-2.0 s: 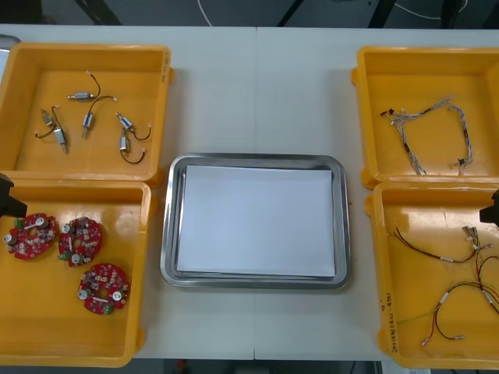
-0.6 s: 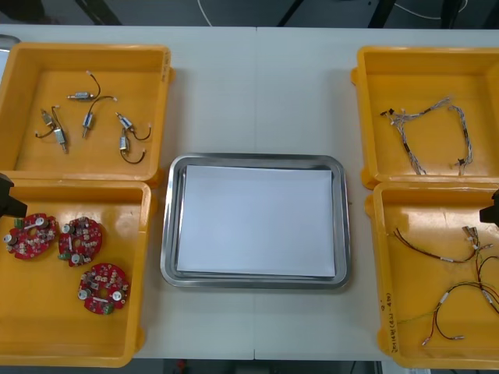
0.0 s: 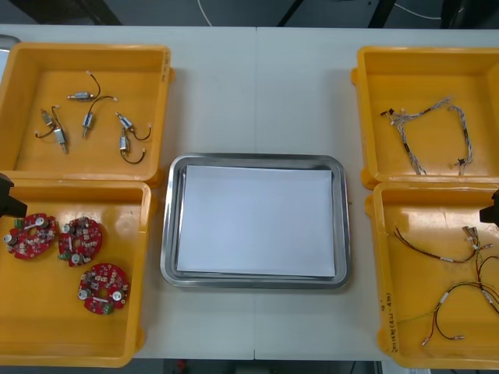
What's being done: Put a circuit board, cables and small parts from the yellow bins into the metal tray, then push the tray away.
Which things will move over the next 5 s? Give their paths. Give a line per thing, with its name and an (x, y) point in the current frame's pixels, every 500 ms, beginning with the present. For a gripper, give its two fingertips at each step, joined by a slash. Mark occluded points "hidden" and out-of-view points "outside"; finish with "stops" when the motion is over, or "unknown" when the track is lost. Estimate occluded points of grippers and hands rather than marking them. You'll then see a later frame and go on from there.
robot's left gripper: (23, 214)/outside (23, 214)/outside (23, 214)/outside (23, 214)/outside (20, 225)/outside (22, 217)/outside (34, 215)/(7, 221) (31, 212)/(3, 217) (41, 212)/(15, 218) (50, 220)/(26, 226) (54, 222)/(30, 228)
robot's right gripper: (481, 218)/outside (481, 218)/outside (481, 218)/outside (481, 218)/outside (481, 218)/outside (479, 224)/outside outside outside outside (494, 290)/outside (494, 302)/outside

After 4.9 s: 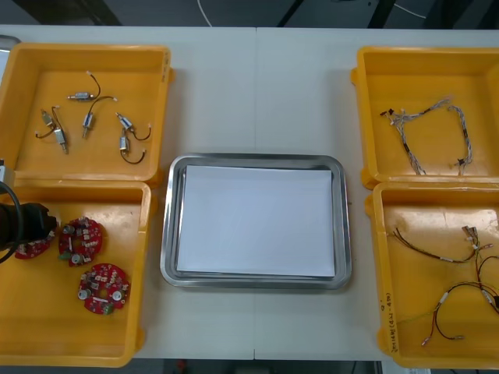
round red circuit board: (31, 236) (29, 237) (19, 240) (28, 237) (67, 227) (106, 217) (145, 218) (183, 226) (197, 240) (204, 245) (209, 245)
multicolored cable: (487, 288) (487, 288) (487, 288) (489, 289) (493, 290) (497, 292) hidden hidden (497, 187) (497, 182) (488, 189)
multicolored cable: (455, 307) (455, 307) (455, 307) (456, 307) (457, 307) (457, 308) (460, 301) (465, 290) stops
robot's left gripper: (54, 222)/(30, 228) (45, 224)/(38, 226) (42, 230)/(35, 232) (22, 225)/(14, 227) (34, 213)/(25, 213) (119, 204)/(111, 204) (179, 206)/(171, 205) (214, 216)/(206, 214) (218, 233)/(211, 232) (222, 238)/(216, 236) (223, 240)/(216, 238)
robot's right gripper: (495, 300)/outside (481, 305)/outside (485, 314)/outside (481, 313)/outside (495, 312)/(495, 312) outside outside outside outside outside outside

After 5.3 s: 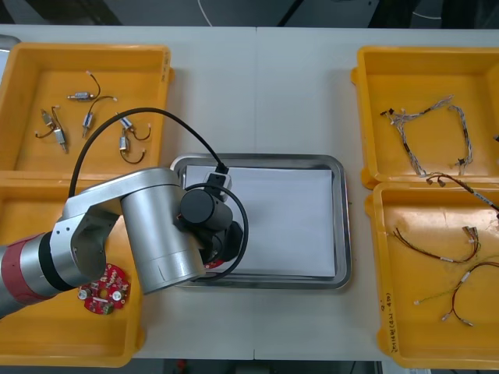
multicolored cable: (479, 199) (467, 199) (446, 199) (389, 200) (338, 206) (312, 209) hidden hidden hidden (284, 232) (284, 233)
robot's left gripper: (229, 240)/(212, 236) (234, 239)/(209, 234) (215, 205)/(188, 204) (142, 156)/(112, 162) (75, 125)/(46, 138) (53, 120)/(25, 130) (40, 100)/(15, 113) (41, 93)/(18, 106) (53, 104)/(31, 115) (53, 113)/(31, 124) (54, 118)/(32, 128)
robot's right gripper: outside (493, 216)/(494, 216) (470, 211)/(470, 211) (405, 208)/(406, 208) (358, 209)/(358, 208) (322, 220)/(322, 220) (299, 224)/(299, 224) (287, 232)/(287, 232) (289, 250)/(289, 250) (292, 259)/(292, 245) (295, 267)/(293, 241)

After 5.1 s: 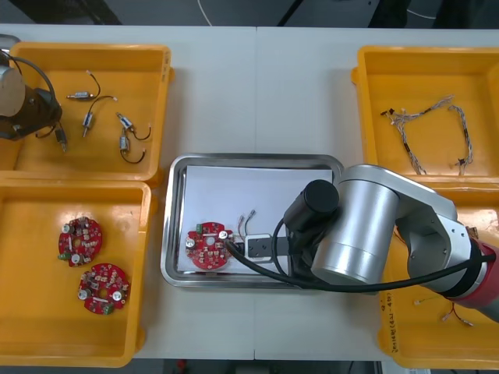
small silver part with wire: (47, 122) (48, 122) (48, 122) (48, 122) hidden hidden hidden hidden (62, 109) hidden hidden
robot's left gripper: (57, 119)/(35, 129) (63, 122)/(41, 132) (64, 117)/(43, 127) (65, 118)/(44, 128) (60, 122)/(47, 128) (57, 124)/(51, 127) (59, 122)/(53, 125) (61, 115)/(53, 118) (73, 116)/(64, 117) (133, 131)/(125, 132) (199, 172)/(191, 171)
robot's right gripper: (297, 269)/(295, 242) (312, 235)/(314, 206) (348, 166)/(360, 136) (423, 130)/(444, 110) (470, 120)/(495, 109) (490, 119)/outside (481, 109)/outside (472, 117)/(497, 116) (467, 130)/(490, 129) (463, 136)/(486, 137) (457, 137)/(479, 138)

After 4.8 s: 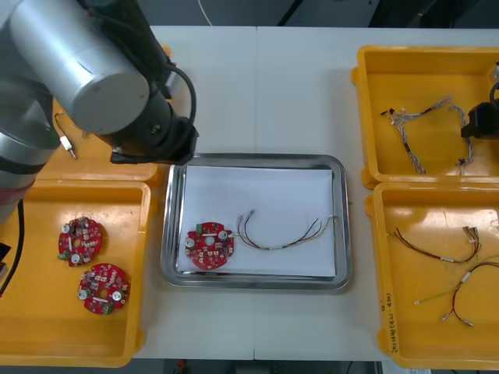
gray-white cable bundle: (464, 138) (464, 138) (464, 137) (467, 131) (483, 113) (465, 92) (437, 83) (372, 122) (325, 153) (305, 175) (290, 196)
robot's left gripper: (177, 158)/(169, 157) (203, 187)/(196, 186) (202, 195)/(195, 194) (205, 197)/(197, 196) (214, 199)/(190, 195) (206, 175)/(179, 175) (150, 129)/(121, 133) (88, 107)/(59, 117) (62, 102)/(35, 112) (58, 108)/(35, 120) (73, 130)/(51, 141)
robot's right gripper: (460, 136)/(483, 137) (455, 142)/(478, 143) (459, 142)/(472, 143) (466, 140)/(466, 140) (490, 111)/(490, 111) (495, 81)/(495, 80) (436, 80)/(437, 79) (365, 113)/(365, 113) (314, 145)/(314, 145) (291, 165)/(291, 164) (287, 183)/(287, 183)

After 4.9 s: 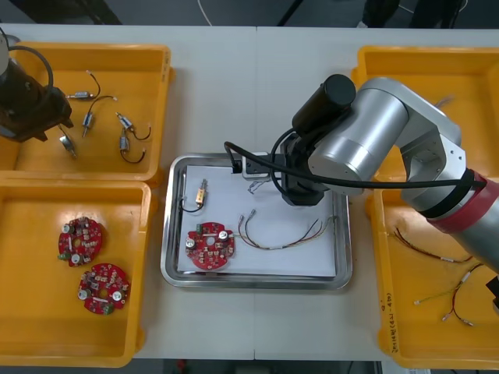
small silver part with wire: (65, 139) (65, 139) (65, 139) (62, 140) (53, 127) (79, 124) (131, 136) (183, 147) (214, 166) (223, 182) (225, 188)
gray-white cable bundle: (290, 194) (290, 203) stops
robot's left gripper: (71, 127)/(49, 139) (78, 138)/(56, 148) (79, 143)/(59, 152) (72, 147)/(66, 150) (60, 129)/(53, 132) (58, 116)/(50, 118) (113, 127)/(105, 128) (195, 143)/(187, 144) (223, 172)/(215, 172) (233, 187)/(226, 187) (235, 191)/(229, 190)
robot's right gripper: (286, 179)/(286, 179) (290, 192)/(290, 191) (289, 206)/(288, 182) (296, 202)/(295, 178) (327, 182)/(335, 156) (366, 185)/(389, 167) (430, 194)/(459, 191) (489, 203)/outside outside outside outside

